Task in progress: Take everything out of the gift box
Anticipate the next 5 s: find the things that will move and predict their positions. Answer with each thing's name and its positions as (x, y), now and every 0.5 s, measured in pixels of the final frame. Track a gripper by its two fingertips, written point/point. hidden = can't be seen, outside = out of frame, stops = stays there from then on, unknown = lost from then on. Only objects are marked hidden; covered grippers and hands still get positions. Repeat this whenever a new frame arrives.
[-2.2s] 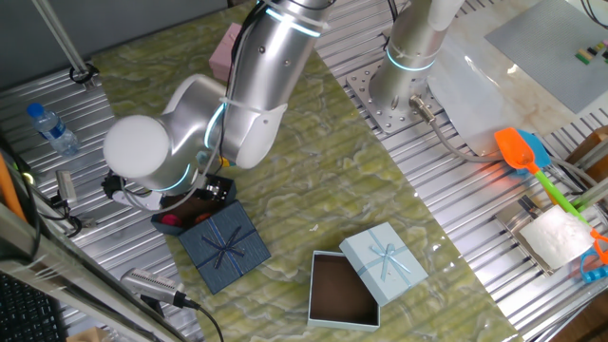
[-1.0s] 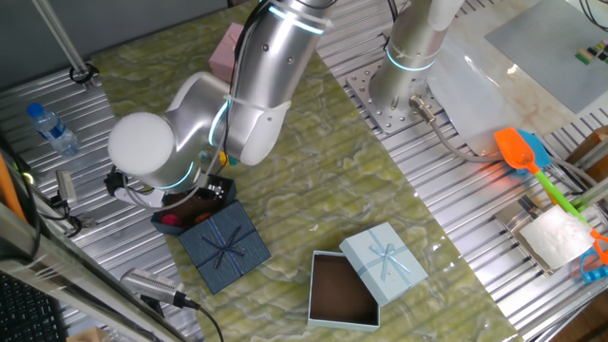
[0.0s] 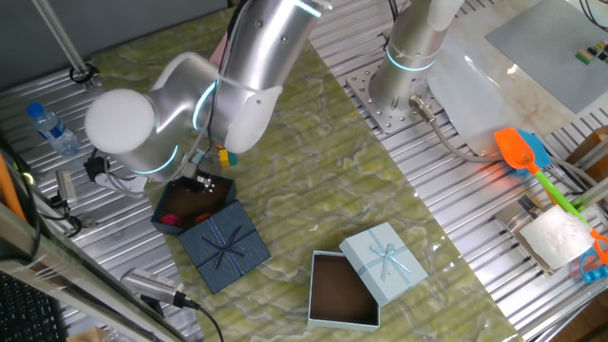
small light-orange toy: (202, 190) (200, 181) (199, 167) (208, 159) (216, 153) (224, 156) (227, 165) (223, 177) stops
gripper: (204, 188)/(190, 183) (204, 181)/(191, 176) (208, 164)/(194, 159) (216, 154)/(203, 149) (225, 154)/(213, 147) (231, 156)/(220, 149) (235, 164)/(225, 157) (239, 164)/(227, 157) (239, 162)/(226, 156) (228, 162)/(214, 156) (218, 158)/(203, 154)

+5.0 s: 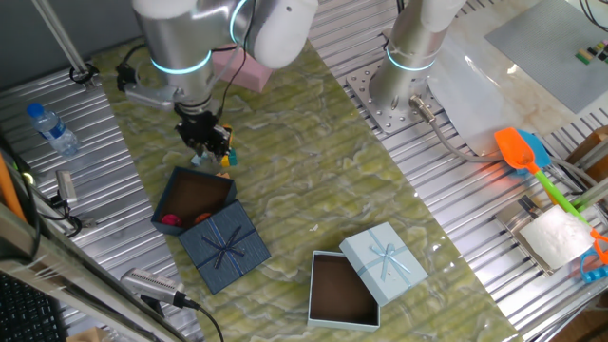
gripper: (218, 158)/(203, 154) (209, 166)/(194, 164) (202, 179)/(186, 177) (209, 194)/(186, 193) (212, 196)/(180, 195) (212, 203)/(188, 204) (215, 208)/(190, 211) (218, 210)/(185, 215) (217, 213)/(186, 218) stops

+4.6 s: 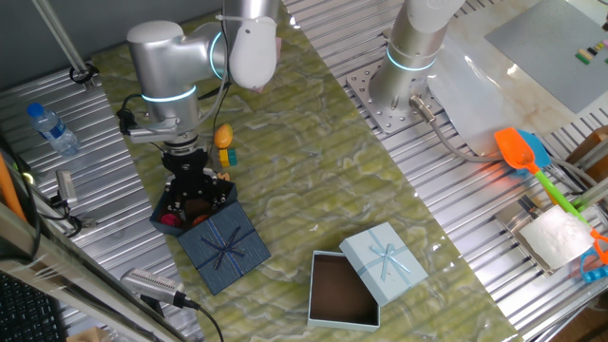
small orange basketball: (201, 225) (201, 225) (201, 225) (201, 225) (196, 223) (191, 221) stops
gripper: (215, 216)/(189, 220) (215, 216)/(189, 220) (215, 216)/(189, 220) (215, 216)/(189, 220) (213, 204)/(188, 209) (210, 208)/(185, 211) (208, 210)/(183, 212) (201, 215)/(176, 216) (201, 218)/(174, 219) (205, 219)/(171, 220) (207, 221)/(173, 221)

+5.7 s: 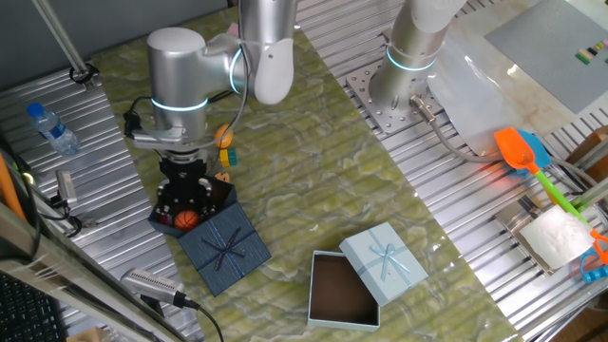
small orange basketball: (186, 221) (186, 220) (186, 217) (185, 213) (186, 203) (190, 185) (199, 171) (210, 163) (219, 158) (226, 155) (229, 155)
gripper: (201, 224)/(176, 224) (200, 225)/(178, 224) (199, 224)/(179, 223) (198, 215)/(177, 214) (197, 204)/(176, 203) (199, 192)/(177, 189) (208, 174)/(187, 171) (221, 164)/(200, 161) (232, 158)/(213, 153) (240, 157)/(222, 150) (240, 158)/(224, 149)

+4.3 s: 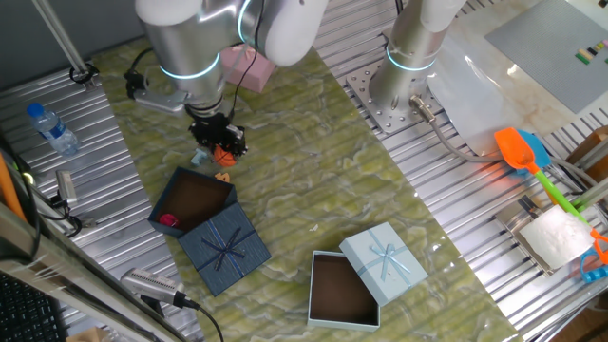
small orange basketball: (225, 155) (228, 155) (230, 155) (232, 157) (232, 158) (240, 160) (281, 160) (396, 141) (465, 163) (519, 182) (515, 184)

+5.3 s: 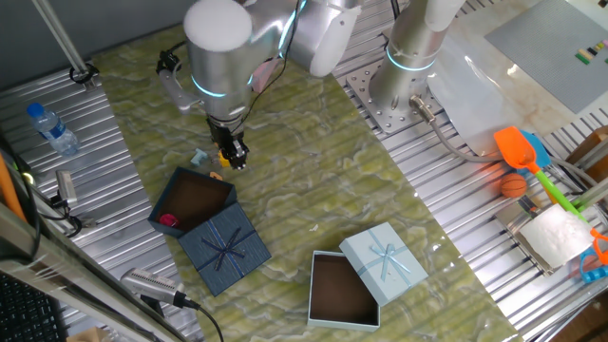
small orange basketball: (513, 185) (507, 188) (500, 193) (496, 195) (495, 196) (498, 194) (502, 192) (506, 189) stops
gripper: (236, 166)/(223, 148) (232, 163)/(225, 153) (228, 157)/(227, 156) (227, 149)/(227, 149) stops

